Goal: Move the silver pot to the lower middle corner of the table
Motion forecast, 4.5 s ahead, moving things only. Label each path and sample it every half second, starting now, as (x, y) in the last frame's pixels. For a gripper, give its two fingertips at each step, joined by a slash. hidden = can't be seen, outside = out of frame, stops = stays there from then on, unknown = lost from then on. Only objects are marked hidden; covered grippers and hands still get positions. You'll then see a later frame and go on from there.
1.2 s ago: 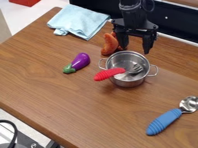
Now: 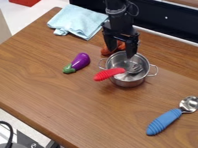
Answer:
silver pot: (128, 69) (128, 69) (129, 70) (133, 72) (136, 72) (125, 69) (102, 74) (76, 92) (66, 92) (68, 91)
red-handled fork: (118, 72) (118, 72) (119, 73) (123, 75) (128, 76) (115, 73) (91, 78) (64, 95) (54, 96) (55, 94)
black robot gripper: (112, 51)/(130, 58) (113, 54)/(131, 60) (114, 63)/(126, 66) (115, 71)/(121, 71) (117, 71)/(122, 69) (106, 69)/(111, 68) (85, 71)/(91, 71) (64, 82)/(70, 86) (57, 81)/(63, 86) (56, 71)/(64, 78)

